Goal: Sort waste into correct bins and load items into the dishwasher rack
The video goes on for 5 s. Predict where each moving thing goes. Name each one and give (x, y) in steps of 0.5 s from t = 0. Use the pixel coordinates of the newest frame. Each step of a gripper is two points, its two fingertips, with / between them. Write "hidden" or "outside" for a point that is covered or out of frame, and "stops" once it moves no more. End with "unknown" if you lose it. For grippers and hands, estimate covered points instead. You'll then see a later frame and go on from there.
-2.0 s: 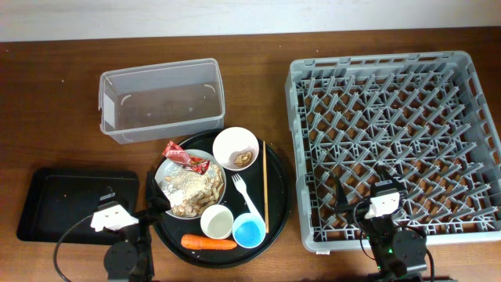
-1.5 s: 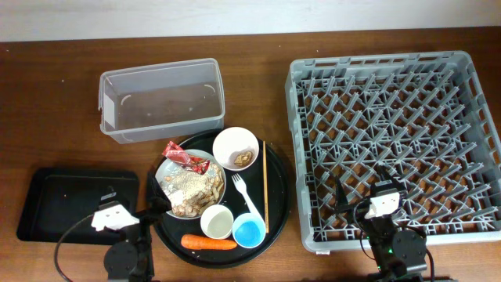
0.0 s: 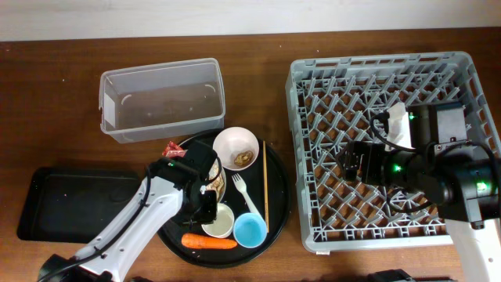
white cup: (218, 221) (259, 186) (300, 150) (355, 132) (442, 172) (433, 170) (433, 170) hidden hidden (433, 170) (433, 170)
blue cup: (250, 230) (248, 229) (247, 229) (246, 228) (246, 228) (245, 227) (237, 201) (230, 145) (295, 117) (436, 127) (483, 160)
robot's left gripper: (193, 222)/(208, 221) (199, 149)/(199, 149) (247, 141)/(247, 141) (219, 123)/(222, 123) (201, 145)/(216, 139) (215, 211)/(241, 218) (222, 220)/(222, 220) (228, 131)/(228, 131) (228, 126)/(227, 128) (216, 121)/(220, 122) (216, 121)/(220, 122)
robot's right gripper: (337, 158)/(378, 163) (320, 160)/(356, 153) (252, 164)/(260, 135) (394, 138)/(415, 143) (433, 156)/(460, 182) (412, 127)/(449, 147) (412, 127)/(449, 147) (269, 152)/(284, 124) (241, 152)/(247, 134) (471, 134)/(491, 149) (484, 159)/(499, 177)

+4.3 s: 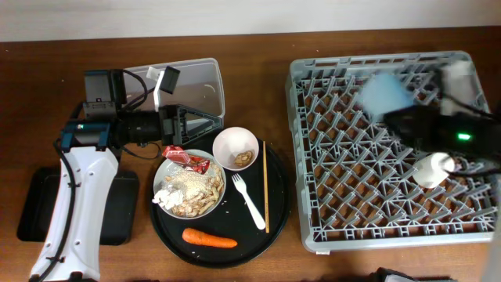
blue cup: (385, 97) (486, 158) (478, 163) (474, 165) hidden hidden hidden hidden hidden (474, 165) (474, 165)
pale pink bowl: (236, 149) (236, 149) (236, 149) (236, 149) (236, 149) (236, 149) hidden hidden hidden (128, 155) (206, 144)
brown food lump: (243, 158) (243, 158) (243, 158) (243, 158) (243, 158) (243, 158) hidden hidden hidden (96, 212) (96, 212)
robot's left gripper: (216, 119)/(220, 121) (216, 121)/(220, 122) (216, 121)/(220, 122) (179, 151)/(206, 149) (178, 159)/(203, 157) (209, 155)/(232, 155) (251, 160)/(265, 166) (229, 145)/(229, 145) (82, 188)/(82, 188) (149, 135)/(149, 135) (336, 104)/(336, 104)
robot's right gripper: (389, 118)/(408, 119) (476, 153)/(493, 171) (469, 157)/(485, 181) (440, 101)/(473, 115) (309, 123)/(347, 117) (315, 131)/(354, 126) (315, 133)/(355, 127) (318, 136)/(359, 131) (319, 138)/(360, 133) (375, 100)/(425, 107) (424, 93)/(475, 115)

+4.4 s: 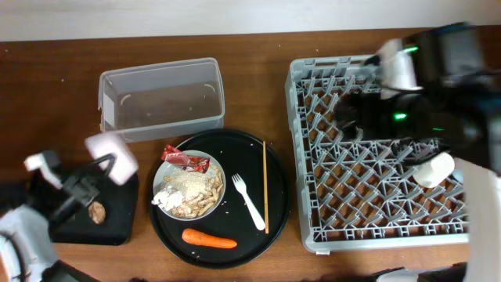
pale pink bowl: (112, 157) (190, 146) (268, 135) (330, 126) stops
orange carrot: (209, 239) (209, 239) (209, 239) (209, 239) (209, 239) (209, 239) (189, 233) (164, 227) (140, 220) (126, 214) (115, 208)
robot's left gripper: (112, 158)/(112, 158) (304, 84)/(304, 84) (341, 123)/(341, 123) (303, 106)/(313, 94) (167, 152)/(210, 150) (210, 221)/(234, 233) (198, 254)/(226, 230) (195, 250)/(201, 244) (151, 235)/(156, 227) (97, 207)/(103, 188) (113, 161)/(153, 149)
robot's right gripper: (335, 116)/(381, 115) (418, 94)/(470, 114) (424, 93)/(475, 115) (424, 94)/(475, 115) (402, 99)/(449, 116) (351, 136)/(381, 142) (349, 137)/(383, 144) (349, 138)/(384, 145) (349, 137)/(387, 145) (350, 140)/(388, 147) (281, 184)/(305, 172)

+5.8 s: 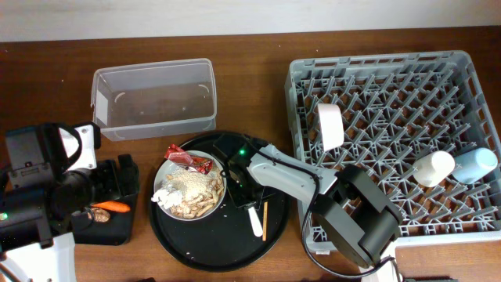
white plastic fork: (248, 207) (317, 181) (364, 170) (357, 181) (357, 181) (357, 181) (353, 182) stops
wooden chopstick: (266, 194) (253, 188) (240, 190) (243, 190) (247, 191) (308, 157) (358, 147) (354, 152) stops
robot's left gripper: (90, 182)/(137, 171) (90, 183)/(137, 171) (90, 183)/(137, 171) (90, 183)/(137, 171) (90, 183)/(137, 171) (90, 183)/(137, 171) (94, 182)/(140, 170) (145, 178)/(177, 177) (228, 201)/(234, 205) (220, 197)/(226, 200) (222, 201)/(228, 204)
robot's right gripper: (244, 206)/(251, 203) (311, 156)/(315, 156) (348, 155)/(366, 154) (240, 185)/(258, 184) (243, 190)/(244, 190) (359, 120)/(360, 120) (354, 124)/(376, 124) (266, 149)/(286, 144) (350, 127)/(376, 133) (353, 131)/(380, 136) (353, 131)/(381, 137)

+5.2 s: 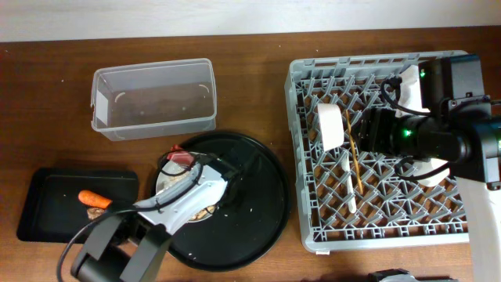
grey plate: (192, 187) (190, 186) (186, 183) (183, 146) (176, 95) (175, 65) (184, 62) (179, 58) (171, 50) (237, 62) (340, 76)
red wrapper: (190, 160) (185, 162) (177, 161) (169, 129) (152, 90) (137, 82) (136, 95) stops
crumpled white tissue: hidden (164, 195) (161, 195) (159, 164) hidden hidden (121, 124) (122, 124) (122, 124) hidden (122, 124)
rice and peanut shells: (194, 193) (193, 192) (188, 189) (184, 152) (175, 106) (169, 93) (173, 106) stops
robot's left gripper: (223, 200)/(223, 200) (222, 195)/(222, 195) (224, 196)/(224, 196) (223, 165)/(223, 165) (200, 107)/(200, 107) (200, 73)/(200, 73) (204, 63)/(204, 63) (178, 52)/(178, 52) (174, 59)/(174, 59) (229, 67)/(229, 67) (358, 95)/(358, 95)
robot's right gripper: (352, 131)/(382, 137) (354, 130)/(384, 136) (353, 126)/(386, 132) (354, 125)/(386, 132) (354, 125)/(386, 132) (354, 131)/(387, 138) (354, 131)/(387, 138) (353, 129)/(387, 136) (353, 128)/(389, 136) (472, 121)/outside (472, 119)/outside

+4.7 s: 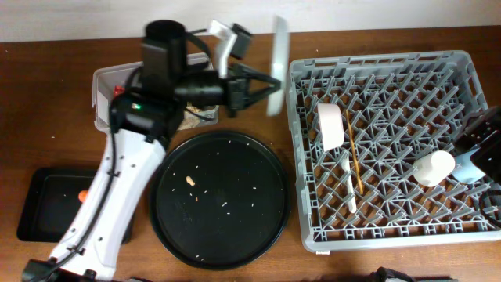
white plastic fork: (349, 183) (349, 183) (349, 183) (355, 188) stops
grey plate: (278, 67) (382, 82) (358, 111) (362, 122) (363, 127) stops
robot's left gripper: (280, 84)/(280, 84) (389, 96)/(389, 96) (372, 107)/(374, 107) (343, 88)/(361, 83) (134, 119)/(174, 114) (67, 187)/(127, 175) (66, 218)/(126, 208) (66, 218)/(127, 208) (66, 218)/(127, 208) (109, 173)/(159, 173) (126, 174)/(171, 175)
robot's right gripper: (469, 118)/outside (474, 119)/outside (474, 119)/outside (474, 120)/outside (385, 133)/(433, 131) (375, 156)/(423, 147) (351, 189)/(397, 156) (331, 183)/(370, 165) stops

